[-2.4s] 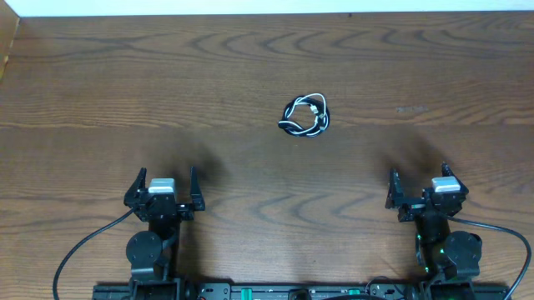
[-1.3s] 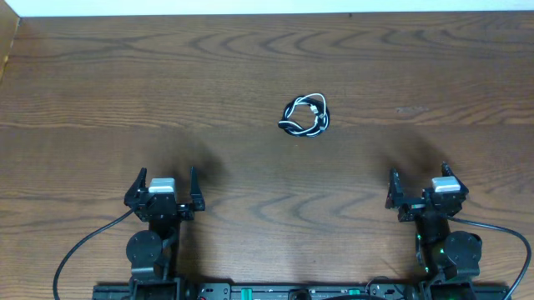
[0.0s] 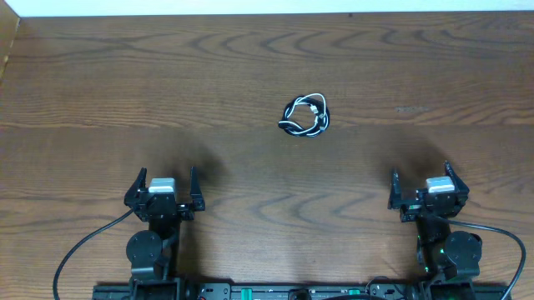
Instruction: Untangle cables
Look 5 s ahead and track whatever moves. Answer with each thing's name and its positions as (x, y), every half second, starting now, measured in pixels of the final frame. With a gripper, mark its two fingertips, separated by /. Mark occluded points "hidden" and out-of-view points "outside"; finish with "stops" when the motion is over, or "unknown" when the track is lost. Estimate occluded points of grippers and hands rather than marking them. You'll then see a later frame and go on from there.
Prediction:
black cable: (305, 117) (305, 117) (305, 117) (305, 117) (305, 117) (305, 117) (308, 117) (321, 111) (329, 107) (326, 114) (294, 122)
white cable: (306, 115) (306, 115) (306, 115) (306, 115) (306, 115) (306, 115) (309, 115) (323, 110) (331, 108) (326, 116) (293, 124)
robot's left gripper: (148, 170)/(194, 170) (147, 170)/(193, 170) (141, 132)/(190, 136) (210, 78)/(254, 93) (264, 95)/(288, 101) (267, 121)/(287, 116) (281, 131)/(292, 126) (297, 127)/(299, 127) (306, 96)/(308, 97) (301, 107)/(303, 108) (335, 117)/(336, 118)
robot's right gripper: (393, 170)/(442, 164) (397, 167)/(446, 161) (392, 149)/(441, 141) (377, 104)/(414, 97) (379, 106)/(410, 106) (375, 113)/(407, 113) (376, 116)/(409, 117) (376, 116)/(406, 119) (353, 101)/(372, 103) (342, 110)/(352, 113) (328, 116)/(337, 120)

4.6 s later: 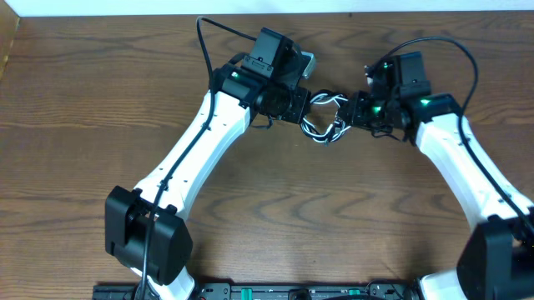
black cable: (325, 117) (286, 124) (280, 109) (280, 108) (280, 108) (282, 109) (303, 103) stops
white cable: (325, 118) (286, 126) (279, 108) (279, 105) (279, 105) (282, 106) (301, 101) (303, 102) (301, 104) stops
robot's left gripper: (306, 108)/(308, 109) (335, 116)/(336, 117) (292, 97)/(308, 102) (258, 88)/(277, 91) (258, 96)/(274, 102) (266, 100)/(267, 101) (285, 98)/(287, 99) (292, 98)/(294, 98) (288, 95)/(290, 96) stops
robot's right gripper: (340, 112)/(348, 115) (329, 117)/(339, 121) (355, 119)/(373, 126) (363, 123)/(384, 130) (365, 124)/(387, 131) (365, 124)/(387, 131) (351, 110)/(366, 114) (334, 105)/(343, 106) (335, 101)/(341, 101) (333, 100)/(339, 100) (326, 98)/(331, 97)

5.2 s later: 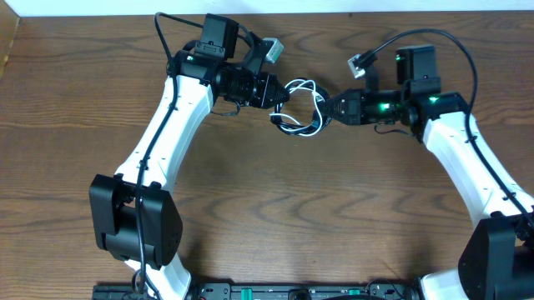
black cable: (302, 108) (308, 112) (310, 107) (320, 114) (340, 125) (363, 132) (347, 136) (353, 138) (355, 139) (350, 138) (345, 136)
white cable: (300, 108) (309, 111) (309, 112) (319, 119) (338, 126) (356, 130) (343, 136) (351, 138) (355, 140) (350, 139) (346, 138)
robot's left gripper: (286, 96)/(287, 96) (296, 102)/(298, 102) (303, 99)/(305, 99) (298, 104)/(300, 104) (323, 113)/(324, 113) (311, 118)/(319, 122) (303, 115)/(314, 120) (333, 136)/(344, 144) (338, 159)/(352, 159) (331, 157)/(342, 155) (326, 143)/(328, 143)
robot's right gripper: (321, 108)/(325, 108) (326, 110)/(326, 110) (308, 90)/(308, 90) (336, 120)/(336, 120) (365, 130)/(366, 130) (361, 132)/(361, 132) (332, 124)/(364, 136) (391, 120)/(421, 139) (393, 124)/(424, 142) (393, 125)/(424, 141) (380, 123)/(406, 133)

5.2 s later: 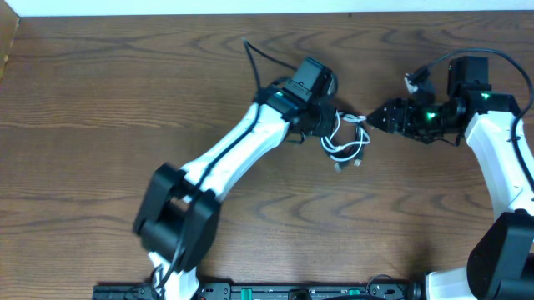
black cable: (343, 136) (341, 121) (327, 112) (330, 104) (344, 122) (351, 127) (357, 131) (361, 134) (361, 134) (364, 135) (349, 139)
white cable: (344, 137) (340, 120) (330, 112) (335, 105) (349, 126) (356, 130) (363, 134) (367, 135) (366, 133) (365, 132) (354, 133)
robot's left gripper: (328, 123)/(330, 123) (323, 111)/(324, 111) (314, 103)/(315, 103) (316, 88)/(317, 88) (325, 88)/(325, 88) (276, 114)/(277, 114) (283, 118)/(299, 120) (329, 130)/(343, 134) (353, 129)/(367, 132) (349, 124)/(350, 124) (342, 109)/(343, 110)
robot's right gripper: (365, 119)/(385, 125) (355, 121)/(372, 126) (335, 118)/(335, 118) (344, 119)/(344, 119) (367, 132)/(367, 132) (379, 124)/(379, 124) (381, 124)/(381, 124) (376, 125)/(376, 125) (376, 126)/(376, 126) (383, 129)/(383, 129) (378, 117)/(382, 118)

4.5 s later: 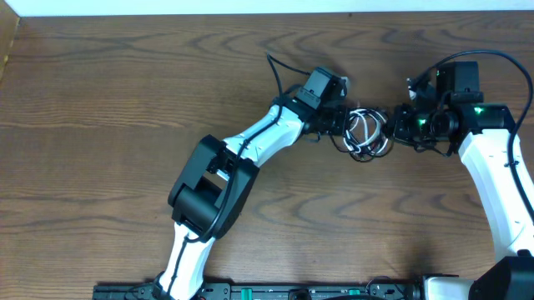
black cable: (364, 135) (349, 139) (334, 144) (325, 147) (325, 147) (323, 148) (322, 148) (313, 135) (322, 127) (338, 128) (350, 130)
white cable: (365, 132) (354, 133) (342, 134) (335, 133) (329, 135) (316, 143) (310, 153) (305, 137) (319, 127) (339, 129) (352, 130)
robot's left gripper: (349, 124)/(350, 124) (342, 109)/(343, 110) (339, 96)/(340, 97) (353, 63)/(354, 64) (325, 81)/(326, 81) (294, 106)/(299, 106) (288, 112)/(299, 113) (285, 108)/(296, 110) (296, 120)/(313, 124) (317, 115)/(332, 120) (305, 111)/(322, 118)
robot's right gripper: (383, 129)/(383, 129) (378, 117)/(382, 118) (356, 116)/(364, 117) (346, 132)/(354, 134) (353, 134)/(363, 137) (354, 142)/(365, 147) (343, 146)/(343, 146) (332, 119)/(332, 119) (335, 87)/(335, 87) (344, 70)/(344, 70) (348, 99)/(348, 99)

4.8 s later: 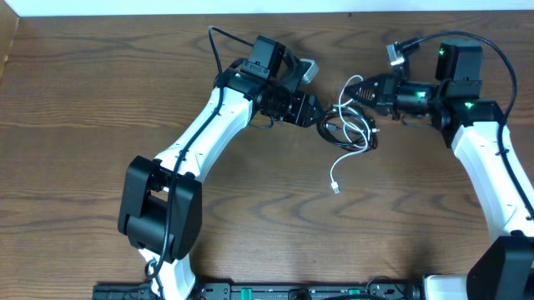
black cable: (347, 128) (354, 131) (353, 129) (335, 119) (313, 121) (311, 120) (308, 119) (296, 100) (281, 75) (308, 88) (284, 95)
white cable: (351, 130) (353, 131) (351, 129) (340, 129) (324, 148) (316, 147) (308, 147) (332, 143) (365, 139) (371, 137) (346, 145)
robot's left gripper: (307, 111)/(324, 117) (314, 104)/(329, 112) (329, 120)/(330, 120) (325, 99)/(326, 99) (322, 97)/(324, 97) (326, 88)/(327, 89) (326, 84)/(328, 84) (308, 52)/(309, 52) (177, 17)/(179, 17) outside outside
robot's right gripper: (345, 91)/(345, 91) (348, 101)/(348, 101) (350, 104)/(350, 104) (370, 117)/(373, 119) (377, 119)/(400, 128) (352, 116)/(371, 121) (325, 121)/(339, 127) (343, 145)/(343, 145) (402, 146)/(402, 146) (408, 123)/(408, 123) (416, 141)/(417, 141)

